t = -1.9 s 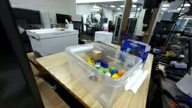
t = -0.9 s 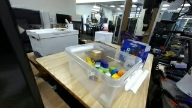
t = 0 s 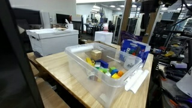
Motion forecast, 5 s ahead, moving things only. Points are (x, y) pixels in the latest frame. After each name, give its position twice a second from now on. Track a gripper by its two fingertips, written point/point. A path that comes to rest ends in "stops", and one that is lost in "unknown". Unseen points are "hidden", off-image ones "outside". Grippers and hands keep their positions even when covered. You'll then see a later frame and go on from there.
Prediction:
black robot gripper: (141, 34)/(143, 36) (139, 37)/(141, 40) (137, 41)/(143, 45) (136, 44)/(144, 48) (135, 44)/(143, 49) (132, 42)/(139, 48) (127, 42)/(134, 48) (124, 45)/(132, 52) (124, 49)/(133, 56) (124, 53)/(134, 60) (124, 55)/(136, 62)

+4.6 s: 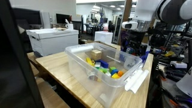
white printed mug with markers: (130, 64) (130, 64) (130, 64) (130, 64) (130, 64) (131, 63) (132, 62) (131, 61) (130, 57) (127, 51) (122, 42)
black robot gripper: (124, 53)/(134, 61) (124, 55)/(137, 63) (125, 56)/(139, 64) (126, 56)/(139, 63) (127, 56)/(138, 62) (129, 56)/(139, 61) (132, 55)/(139, 59) (132, 54)/(138, 57) (131, 50)/(137, 55) (128, 44)/(134, 49) (123, 34)/(129, 39)

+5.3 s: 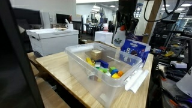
white printed mug with markers: (119, 37) (115, 36) (113, 39) (112, 52) (113, 65) (114, 75) (113, 82) (113, 83) stops
clear plastic bin with toy blocks: (104, 71) (104, 71) (104, 71) (104, 71) (104, 71) (105, 72) (106, 73) (106, 73) (107, 73) stops
black robot gripper: (121, 28)/(126, 34) (117, 27)/(123, 33) (116, 28)/(122, 36) (114, 40)/(121, 48) (115, 54)/(122, 62) (115, 64)/(124, 73) (115, 69)/(124, 79) (114, 70)/(123, 80) (112, 70)/(123, 81) (110, 66)/(125, 81) (108, 62)/(124, 77)

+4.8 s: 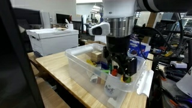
black robot gripper: (109, 64)/(125, 81) (108, 59)/(122, 73) (107, 52)/(119, 62) (111, 37)/(118, 45) (120, 35)/(123, 41) (129, 38)/(130, 42) (135, 40)/(135, 44) (136, 41)/(135, 46) (136, 44)/(134, 49) (136, 46)/(134, 52) (136, 49)/(133, 54)

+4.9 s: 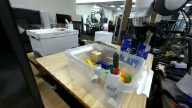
black robot gripper: (136, 49)/(133, 54) (136, 49)/(133, 54) (135, 49)/(132, 54) (135, 49)/(131, 54) (134, 49)/(130, 53) (134, 49)/(130, 53) (134, 49)/(130, 53) (135, 50)/(130, 54) (135, 51)/(131, 55) (135, 52)/(131, 55) (134, 53)/(132, 55)

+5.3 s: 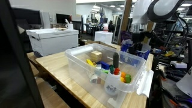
blue Oreo Cakesters box: (135, 54) (135, 54) (134, 55) (134, 55) (134, 55) (133, 55) (132, 54) (131, 51) (129, 47) (125, 38) (121, 29)
black robot gripper: (134, 53)/(132, 55) (133, 54)/(132, 55) (133, 54)/(132, 55) (133, 54)/(132, 55) (133, 54)/(132, 55) (134, 53)/(133, 55) (134, 53)/(133, 54) (132, 51)/(131, 53) (130, 48)/(129, 50) (126, 40)/(125, 41) (122, 31)/(121, 32)

